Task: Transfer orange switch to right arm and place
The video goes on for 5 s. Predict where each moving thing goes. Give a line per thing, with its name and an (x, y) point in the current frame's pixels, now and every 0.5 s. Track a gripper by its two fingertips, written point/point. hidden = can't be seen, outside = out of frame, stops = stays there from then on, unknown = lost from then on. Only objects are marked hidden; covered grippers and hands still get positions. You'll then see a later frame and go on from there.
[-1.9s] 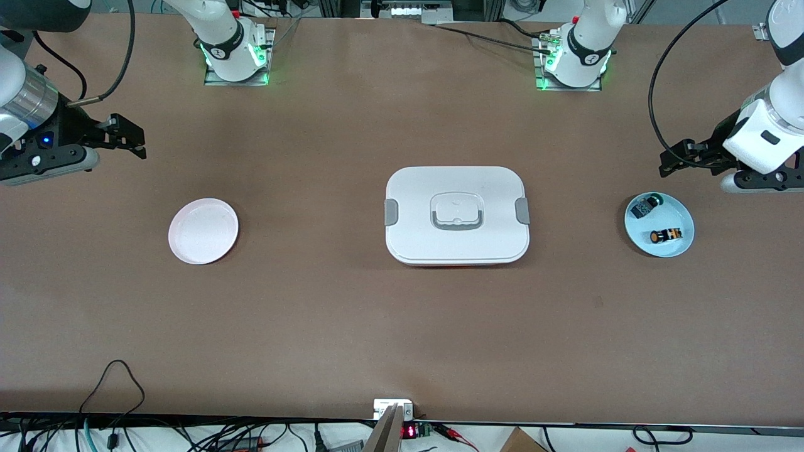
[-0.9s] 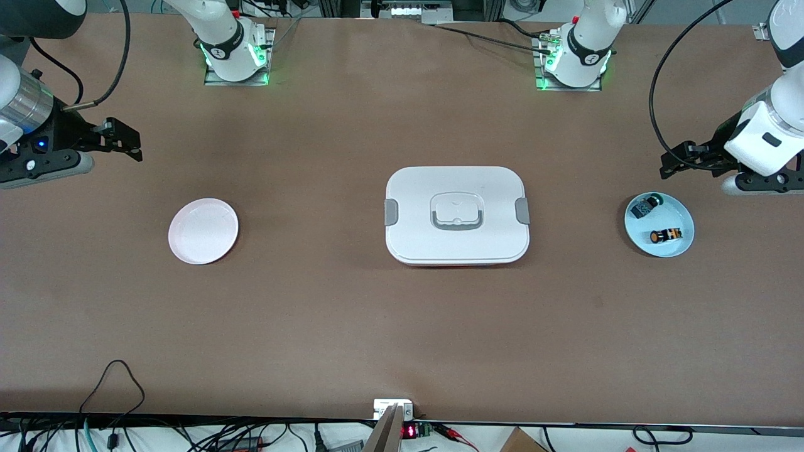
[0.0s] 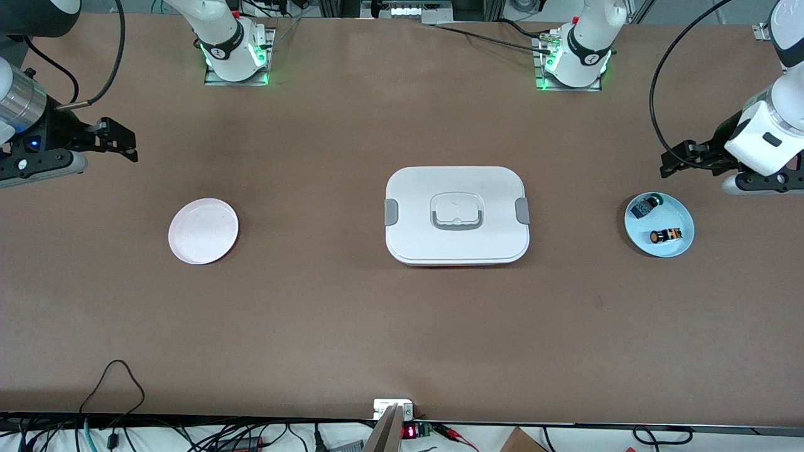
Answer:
orange and black switch: (666, 235) (666, 235) (666, 235) (666, 235) (666, 235) (666, 235) (666, 235) (666, 235) (666, 235) (666, 225) (651, 212)
robot's left gripper: (663, 173)/(710, 172) (663, 172)/(710, 170) (666, 181)/(708, 176) (689, 213)/(726, 204) (678, 244)/(712, 238) (663, 243)/(695, 238) (655, 239)/(686, 235) (651, 240)/(681, 237) (650, 240)/(673, 238) (653, 230)/(677, 228) (642, 211)/(666, 211)

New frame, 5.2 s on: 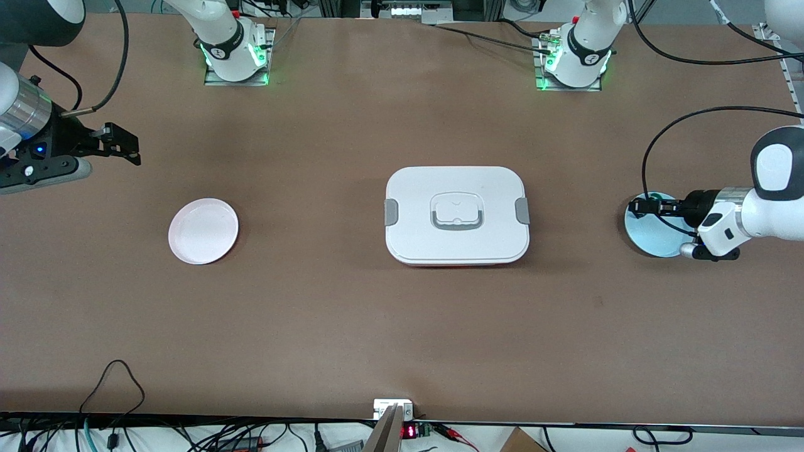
orange and black switch: (644, 207) (609, 218) (552, 225) (475, 218) (404, 205) (395, 201) (386, 198) (378, 195) stops
robot's left gripper: (630, 207)/(652, 208) (596, 208)/(604, 226) (548, 209)/(547, 239) (465, 209)/(465, 245) (385, 184)/(388, 219) (367, 178)/(371, 212) stops
robot's right gripper: (87, 172)/(136, 162) (88, 173)/(138, 162) (90, 174)/(139, 164) (90, 174)/(139, 164) (91, 174)/(139, 164) (94, 174)/(143, 163) (170, 177)/(201, 160) (286, 194)/(289, 185) (358, 199)/(363, 194) (373, 201)/(378, 194) (387, 197)/(393, 191)

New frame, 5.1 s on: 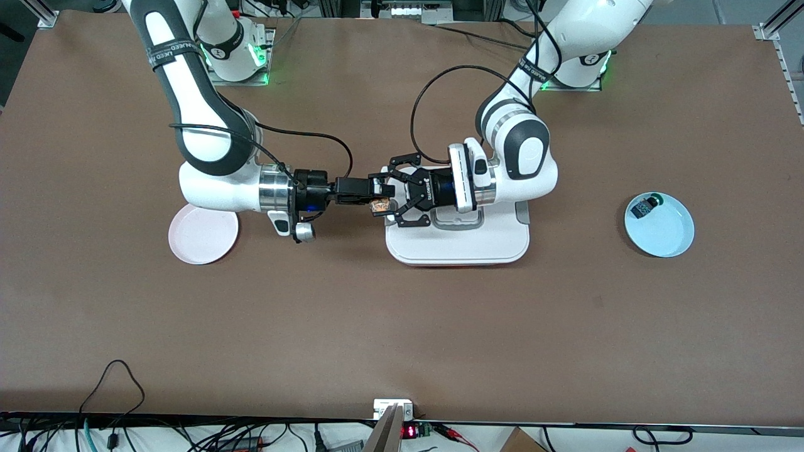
orange and black switch: (378, 195) (378, 195) (378, 195) (378, 195) (378, 195) (377, 195) (373, 197) (354, 201) (283, 203) (206, 214) (196, 222)
robot's left gripper: (369, 180)/(373, 214) (369, 180)/(373, 214) (369, 180)/(373, 214) (369, 180)/(373, 214) (369, 180)/(373, 214) (368, 180)/(373, 214) (370, 174)/(375, 217) (372, 173)/(379, 219) (397, 174)/(401, 220) (421, 169)/(423, 213) (462, 156)/(467, 196)
robot's right gripper: (389, 197)/(394, 190) (391, 196)/(395, 191) (387, 197)/(390, 193) (388, 196)/(390, 194) (388, 196)/(390, 194) (388, 196)/(390, 194) (381, 200)/(383, 198) (371, 203)/(372, 201) (290, 203)/(295, 199) (201, 215)/(213, 210) (187, 235)/(200, 231)

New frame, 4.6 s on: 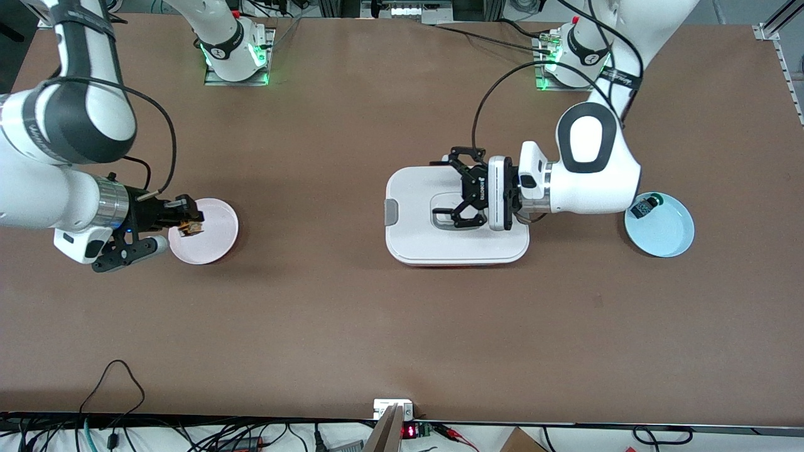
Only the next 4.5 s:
orange and black switch: (188, 218) (199, 223) (203, 226) stops
robot's left gripper: (430, 165)/(432, 208) (478, 154)/(485, 192) (555, 137)/(579, 167) (604, 153)/(648, 167) (639, 159)/(691, 167) (669, 166)/(719, 159) (663, 162)/(713, 158) stops
robot's right gripper: (187, 222)/(200, 217) (192, 234)/(204, 231) (200, 229)/(211, 227) (196, 233)/(212, 231) (163, 233)/(199, 226) (124, 203)/(165, 192) (102, 187)/(147, 176) (101, 185)/(146, 174) (108, 188)/(153, 176) (107, 188)/(153, 175)

